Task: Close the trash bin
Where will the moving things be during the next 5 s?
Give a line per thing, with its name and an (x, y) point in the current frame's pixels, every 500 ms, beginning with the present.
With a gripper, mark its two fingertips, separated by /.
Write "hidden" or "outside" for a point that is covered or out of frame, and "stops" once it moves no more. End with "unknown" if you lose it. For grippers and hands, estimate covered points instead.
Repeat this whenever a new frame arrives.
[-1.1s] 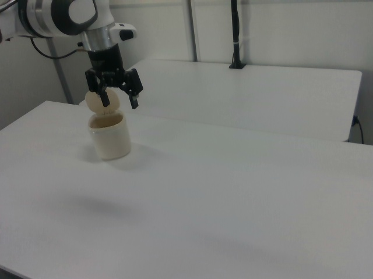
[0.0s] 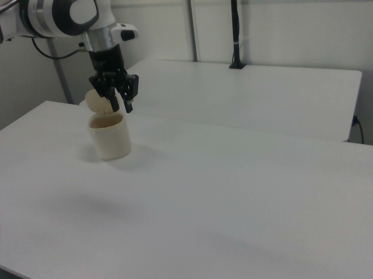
cream trash bin lid: (103, 101) (103, 101) (103, 101) (103, 101) (103, 104) (104, 107) (104, 111) (105, 116) (106, 120) stops
gripper: (130, 112)/(117, 110) (128, 108)/(125, 108) (118, 87)/(116, 87) (102, 75)/(102, 75) (101, 77)/(100, 77) (103, 88)/(103, 88) (101, 106)/(101, 106) (105, 114)/(104, 114) (106, 122)/(105, 122) (108, 115)/(108, 115) (116, 113)/(116, 113)

